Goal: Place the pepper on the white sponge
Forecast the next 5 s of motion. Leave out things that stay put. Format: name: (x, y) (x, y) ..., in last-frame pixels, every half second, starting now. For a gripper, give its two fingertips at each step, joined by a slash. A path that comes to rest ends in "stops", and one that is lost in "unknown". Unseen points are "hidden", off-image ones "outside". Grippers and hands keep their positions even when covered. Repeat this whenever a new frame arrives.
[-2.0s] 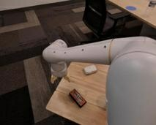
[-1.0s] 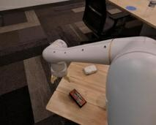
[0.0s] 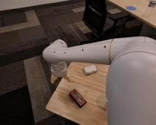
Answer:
robot's right gripper: (54, 83)/(70, 82) (54, 83)/(70, 82) (54, 83)/(70, 82) (54, 83)/(70, 82) (54, 83)/(70, 82) (54, 83)/(70, 82) (59, 81)/(74, 80) (65, 77)/(80, 77) (66, 76)/(81, 77) (81, 72)/(96, 75) (105, 72)/(121, 79)

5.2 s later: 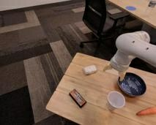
robot's right gripper: (105, 71)/(121, 79) (118, 77)/(133, 88) (138, 88)/(151, 104) (146, 97)/outside (147, 100)/outside (148, 101)/outside (148, 101)/outside (148, 101)/outside (148, 101)/outside (149, 100)/outside (148, 100)/outside

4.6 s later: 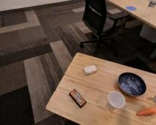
orange pepper: (148, 112) (148, 112) (148, 112) (147, 110) (144, 105) (141, 99) (132, 89) (121, 79) (113, 76) (104, 73) (98, 70)
robot's right gripper: (149, 100)/outside (148, 101)/outside (145, 103)/outside (149, 104)/(152, 107) (151, 103)/(153, 104) (144, 93)/(145, 94) (138, 86)/(139, 86) (115, 74)/(116, 75) (106, 74)/(107, 75) (103, 70)/(104, 70) (93, 66)/(94, 65)

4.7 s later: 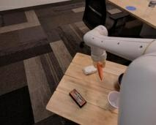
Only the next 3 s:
orange pepper: (100, 71) (96, 69) (92, 67) (90, 69) stops
robot's right gripper: (100, 67)/(101, 67) (91, 65)/(92, 65) (89, 65)/(90, 64) (89, 66)/(90, 66) (89, 67)/(90, 67) (88, 67)/(90, 66) (83, 68)/(95, 65)

